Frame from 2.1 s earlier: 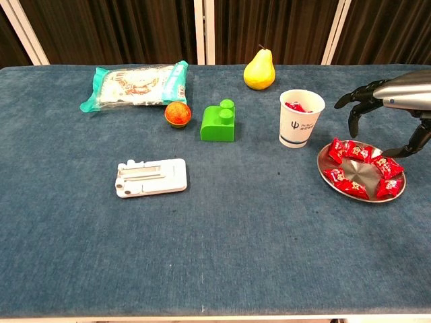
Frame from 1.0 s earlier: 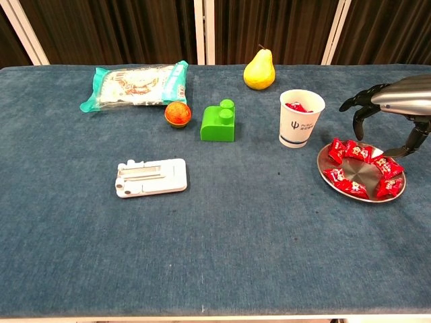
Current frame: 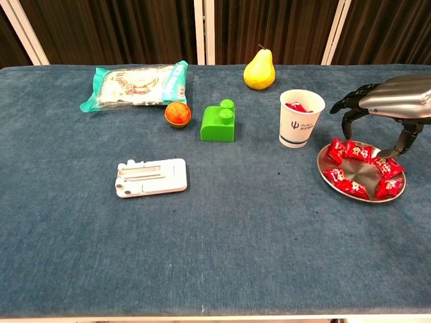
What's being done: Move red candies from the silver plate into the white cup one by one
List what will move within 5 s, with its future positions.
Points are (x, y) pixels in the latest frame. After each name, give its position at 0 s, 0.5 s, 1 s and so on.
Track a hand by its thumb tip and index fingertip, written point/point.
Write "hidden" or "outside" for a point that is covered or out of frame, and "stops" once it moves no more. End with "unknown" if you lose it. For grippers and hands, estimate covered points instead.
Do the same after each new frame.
red wrapped candy: (358, 151) (358, 153) (362, 155) (364, 158) (365, 153) (360, 113) (335, 88) (303, 94) (296, 107) stops
silver and black robot hand: (377, 155)/(348, 138) (374, 160)/(346, 143) (377, 162)/(355, 147) (375, 166)/(356, 151) (375, 159)/(358, 146) (369, 120)/(354, 106) (344, 94)/(329, 80) (312, 96)/(298, 85) (321, 97)/(298, 84) (373, 104)/(340, 74) (389, 155)/(352, 125)

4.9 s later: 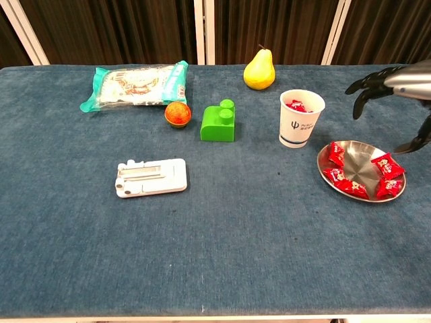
red wrapped candy: (337, 154) (336, 154) (334, 156) (335, 158) (338, 163) (341, 163) (344, 164) (351, 147) (354, 97) (316, 80) (300, 96)
red wrapped candy: (335, 176) (335, 176) (335, 176) (335, 176) (335, 176) (338, 177) (344, 179) stops
silver and black robot hand: (395, 151)/(356, 118) (371, 169)/(339, 144) (358, 169)/(333, 149) (353, 167)/(330, 150) (351, 169)/(332, 154) (349, 170)/(335, 157) (350, 169)/(339, 159) (357, 152)/(347, 141) (361, 104)/(350, 90) (321, 85)/(311, 73) (304, 101)/(296, 90)

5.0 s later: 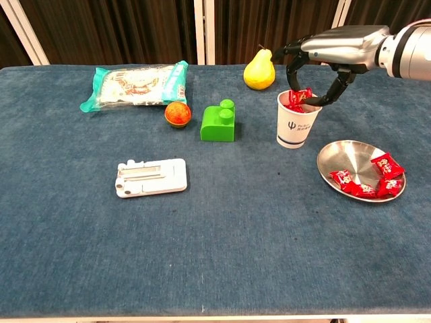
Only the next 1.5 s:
silver and black robot hand: (304, 101)/(296, 90) (308, 102)/(292, 91) (342, 69)/(326, 35) outside

